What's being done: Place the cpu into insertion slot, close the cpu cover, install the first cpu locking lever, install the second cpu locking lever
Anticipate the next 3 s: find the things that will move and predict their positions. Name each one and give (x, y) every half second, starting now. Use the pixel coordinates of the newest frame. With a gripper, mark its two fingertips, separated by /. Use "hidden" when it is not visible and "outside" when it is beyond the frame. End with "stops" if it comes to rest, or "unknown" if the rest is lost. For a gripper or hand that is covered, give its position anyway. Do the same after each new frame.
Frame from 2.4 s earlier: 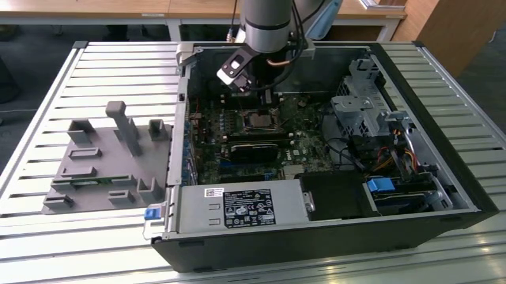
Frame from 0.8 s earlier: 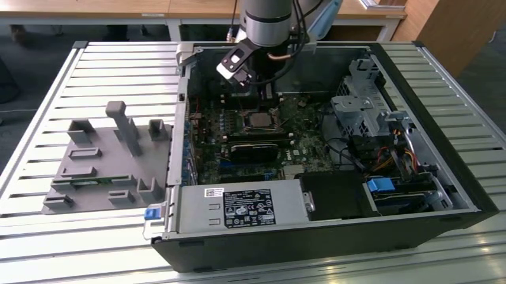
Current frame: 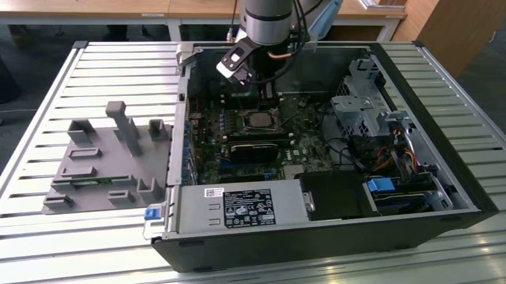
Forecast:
gripper: (263, 112)/(263, 112) (263, 113)/(263, 112) (265, 110)/(265, 110) (266, 109)/(266, 108) (271, 108)/(271, 108) (272, 106)/(272, 106) (276, 106)/(276, 106)

